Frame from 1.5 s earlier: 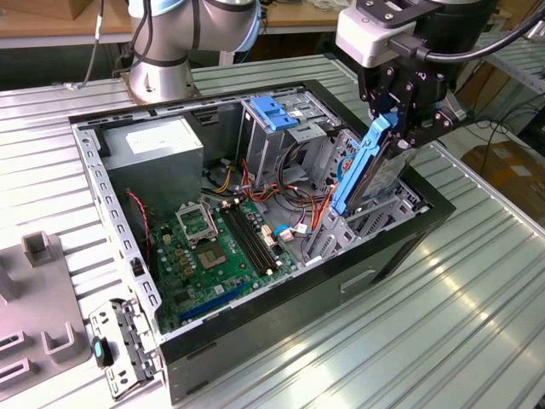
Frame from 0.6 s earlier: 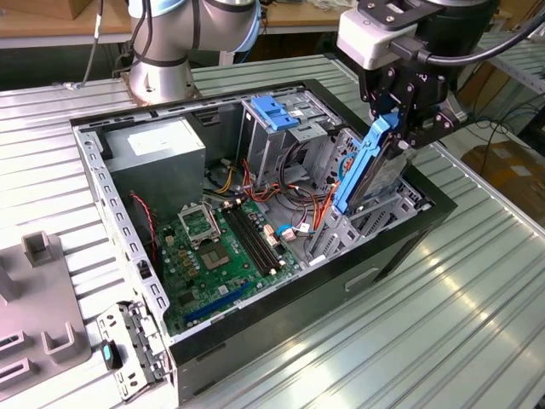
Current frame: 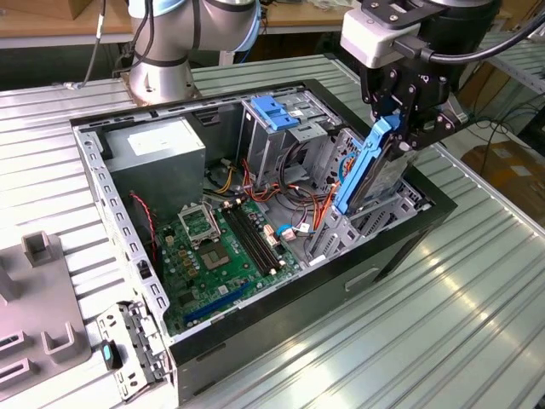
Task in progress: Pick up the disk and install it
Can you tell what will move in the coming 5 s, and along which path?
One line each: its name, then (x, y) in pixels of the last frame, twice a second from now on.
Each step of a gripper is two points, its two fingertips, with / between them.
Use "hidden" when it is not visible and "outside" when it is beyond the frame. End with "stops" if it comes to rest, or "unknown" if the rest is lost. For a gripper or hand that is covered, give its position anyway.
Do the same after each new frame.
hard disk in blue caddy: (377, 164) (377, 165) (367, 186) (351, 220) stops
gripper: (381, 139)/(396, 154) (380, 140)/(395, 155) (380, 140)/(395, 155) (377, 143)/(395, 162) (385, 149)/(395, 159) (394, 152)/(395, 153) (396, 155)/(396, 155) (396, 159)/(396, 159) (390, 163)/(390, 163) (385, 167)/(385, 168) (381, 172)/(381, 173)

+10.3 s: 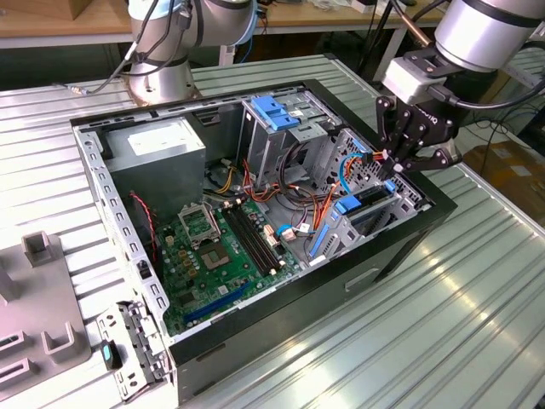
gripper: (388, 173)/(388, 174) (390, 172)/(391, 173) (396, 170)/(396, 170) (401, 168)/(401, 168) (402, 167)/(403, 167) (399, 161)/(399, 161) (395, 156)/(396, 156) stops

